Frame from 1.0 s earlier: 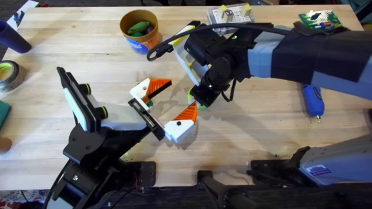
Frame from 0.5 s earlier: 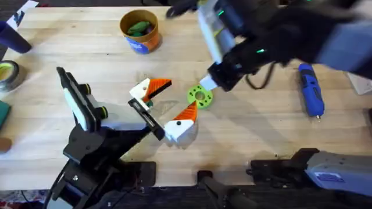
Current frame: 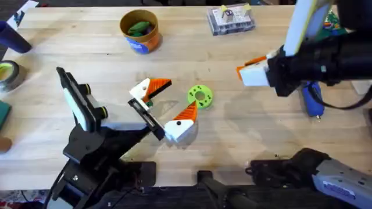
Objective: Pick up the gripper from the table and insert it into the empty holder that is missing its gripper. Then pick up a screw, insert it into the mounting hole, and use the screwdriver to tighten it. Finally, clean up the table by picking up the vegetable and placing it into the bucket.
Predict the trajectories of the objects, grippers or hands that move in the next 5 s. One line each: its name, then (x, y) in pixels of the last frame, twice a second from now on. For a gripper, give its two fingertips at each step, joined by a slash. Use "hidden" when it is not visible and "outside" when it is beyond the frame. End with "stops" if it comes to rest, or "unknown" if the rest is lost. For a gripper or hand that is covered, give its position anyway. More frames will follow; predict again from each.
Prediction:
left gripper: (171, 81)/(196, 101) (171, 81)/(196, 101) (171, 81)/(196, 101) (171, 81)/(196, 101) (171, 81)/(196, 101) (171, 81)/(196, 101) (171, 81)/(196, 101) (172, 82)/(196, 101) (181, 88)/(202, 113) (188, 95)/(206, 124) (188, 96)/(207, 126)
right gripper: (237, 69)/(245, 63) (220, 93)/(229, 82) (211, 97)/(218, 90) (202, 102)/(208, 97) (199, 103)/(202, 100) (200, 103)/(202, 101) (201, 90)/(203, 88) (200, 72)/(203, 70) (184, 75)/(186, 74) (164, 92)/(166, 90) (156, 98)/(159, 96)

